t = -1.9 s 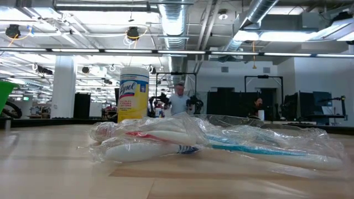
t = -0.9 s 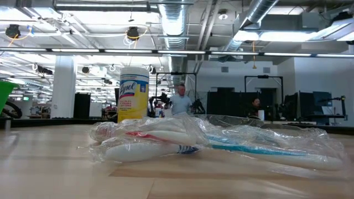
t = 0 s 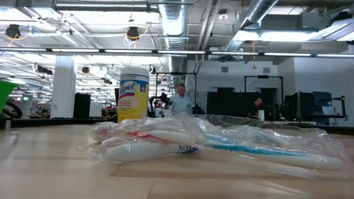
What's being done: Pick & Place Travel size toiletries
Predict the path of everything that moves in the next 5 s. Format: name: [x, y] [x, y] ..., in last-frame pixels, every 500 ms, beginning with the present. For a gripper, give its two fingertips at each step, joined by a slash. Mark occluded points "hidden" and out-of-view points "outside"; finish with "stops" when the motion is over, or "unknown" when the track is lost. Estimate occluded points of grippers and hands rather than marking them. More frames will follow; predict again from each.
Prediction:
robot's left gripper: outside outside outside outside [42, 14]/outside [135, 5]/outside [173, 12]/outside [181, 16]/outside [186, 52]/[180, 38] [210, 76]/[198, 59] [198, 130]/[175, 129]

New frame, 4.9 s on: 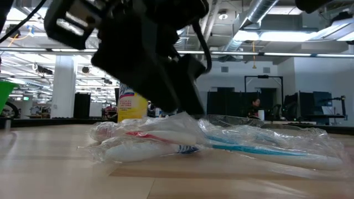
wrapped teal and white toothbrush: [259, 148] [253, 147] [249, 146] [239, 141] [225, 93] [211, 23] [200, 14] hidden hidden hidden hidden
wrapped red and white toothbrush: [145, 135] [146, 134] [144, 134] [128, 134] [105, 135] [92, 135] stops
robot's left gripper: [200, 119]/[175, 112] [201, 126]/[188, 123] [197, 125]/[187, 123] [182, 135]/[176, 134] [179, 102]/[179, 102] [195, 19]/[195, 18] [188, 4]/[188, 4] outside outside outside outside

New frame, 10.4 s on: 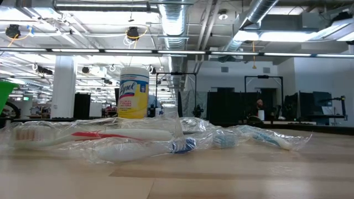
robot's left gripper: outside outside outside outside outside outside outside [205, 49]/[207, 40] [173, 60]/[177, 53] [145, 64]/[151, 55] [91, 112]/[97, 108]

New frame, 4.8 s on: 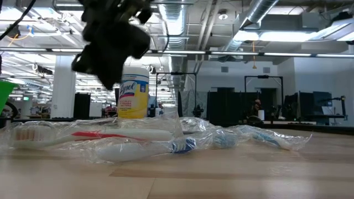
wrapped pale toothbrush: [232, 132] [232, 132] [232, 132] [232, 132] [232, 132] [232, 132] [232, 132] [234, 132] [236, 132] [236, 114] [230, 68]
robot's left gripper: [109, 92]/[116, 86] [109, 97]/[115, 90] [143, 38]/[148, 31] [147, 30]/[152, 21] [148, 28]/[153, 19] [150, 28]/[154, 18] [150, 27]/[155, 17] [150, 25]/[154, 16] [151, 26]/[155, 16] [152, 24]/[156, 15] [153, 21]/[157, 11]
robot's right gripper: outside outside [231, 18]/[234, 26] [226, 76]/[228, 79] [236, 98]/[237, 101] [241, 110]/[241, 111] [230, 116]/[231, 116] [235, 123]/[236, 123] [245, 136]/[246, 135] [246, 136]/[247, 136] [252, 116]/[253, 117]

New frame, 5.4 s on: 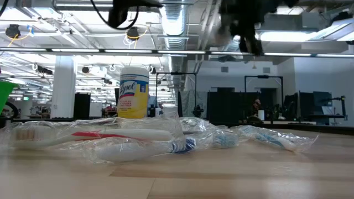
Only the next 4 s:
robot's left gripper: [164, 6]/outside outside outside outside outside outside outside outside outside
robot's right gripper: [214, 34]/[215, 39] outside outside outside outside outside outside outside outside

